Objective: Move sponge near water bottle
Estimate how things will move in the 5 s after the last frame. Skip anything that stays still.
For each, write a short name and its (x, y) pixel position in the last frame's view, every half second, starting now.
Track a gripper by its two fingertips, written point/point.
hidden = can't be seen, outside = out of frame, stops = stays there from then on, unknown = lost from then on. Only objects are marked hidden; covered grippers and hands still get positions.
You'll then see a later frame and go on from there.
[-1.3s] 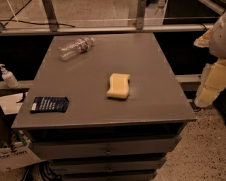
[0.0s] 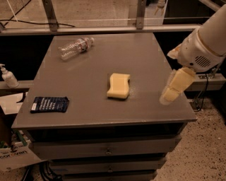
yellow sponge: (119, 86) (119, 86) (119, 86) (119, 86) (119, 86) (118, 86) (118, 86) (118, 63) (117, 56) (114, 52) (102, 47)
robot gripper: (164, 101)/(169, 54) (142, 103)/(147, 57) (128, 106)/(132, 61) (126, 104)/(130, 63) (123, 103)/(128, 64) (120, 100)/(125, 71) (120, 97)/(123, 76) (121, 74)/(124, 54) (121, 66)/(124, 47) (117, 62)/(120, 43) (106, 58)/(109, 39)

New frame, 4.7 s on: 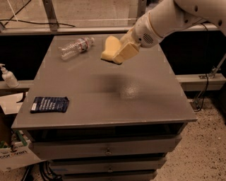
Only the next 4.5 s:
yellow sponge: (113, 50) (97, 46) (87, 45) (86, 49) (84, 53) (83, 55) (84, 56) (86, 56) stops
robot gripper: (116, 61)/(119, 42) (101, 56)/(103, 38) (91, 55)/(93, 38) (90, 57)/(91, 41) (89, 60)/(89, 45) (88, 62)/(87, 47) (88, 63)/(88, 48) (89, 64)/(89, 48) (88, 66)/(89, 46) (88, 70)/(89, 43)

